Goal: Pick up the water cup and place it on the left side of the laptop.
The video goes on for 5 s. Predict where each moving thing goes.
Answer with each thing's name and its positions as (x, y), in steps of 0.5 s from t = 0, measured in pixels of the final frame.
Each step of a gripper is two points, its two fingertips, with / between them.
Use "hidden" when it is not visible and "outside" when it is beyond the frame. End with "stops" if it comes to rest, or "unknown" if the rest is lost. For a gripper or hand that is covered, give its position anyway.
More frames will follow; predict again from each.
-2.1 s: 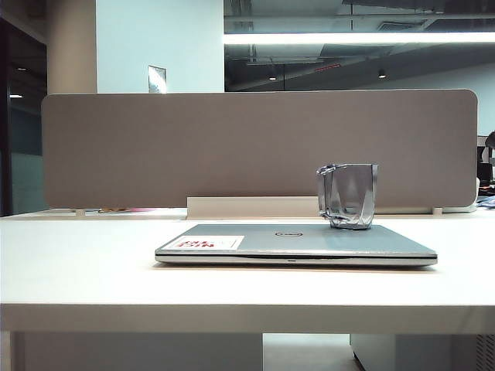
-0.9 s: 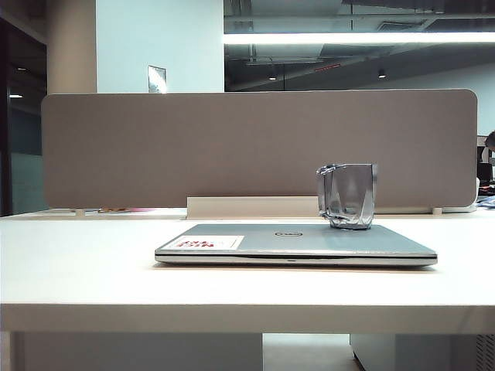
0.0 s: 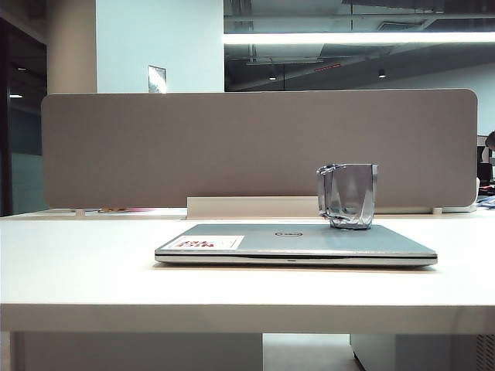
robot's left gripper: outside outside (153, 38)/(155, 37) (249, 100)/(250, 99) (300, 131)/(302, 130) (307, 173)/(331, 169) (314, 182)/(337, 181) (296, 184)/(318, 183) (291, 180)/(312, 178) (298, 180)/(318, 178) (304, 184)/(314, 183)

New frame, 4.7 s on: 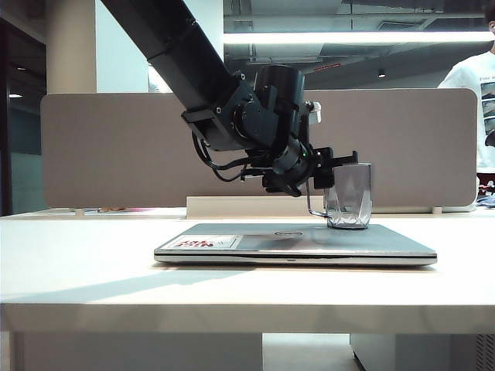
clear cup with handle: (344, 196) (345, 196) (344, 195) (328, 159) (268, 113) (206, 108) (155, 120) (137, 172) (129, 209) (131, 217) (131, 218)
robot's left gripper: (301, 183)/(321, 182) (304, 184)/(311, 184) (307, 184)/(309, 184) (300, 146)/(303, 146) (233, 98)/(235, 98) (160, 73)/(163, 73) (119, 107)/(122, 107) (82, 149)/(85, 149) (89, 199)/(91, 199) (91, 202)/(93, 202) (91, 206)/(93, 206)

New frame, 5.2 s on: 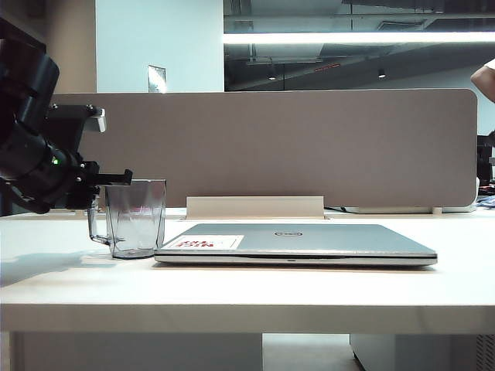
robot's left gripper: (91, 206)/(94, 206) (90, 205)/(93, 205) (91, 204)/(93, 204) (82, 217)/(91, 218) (54, 219)/(69, 220) (24, 163)/(33, 163) outside outside outside outside outside

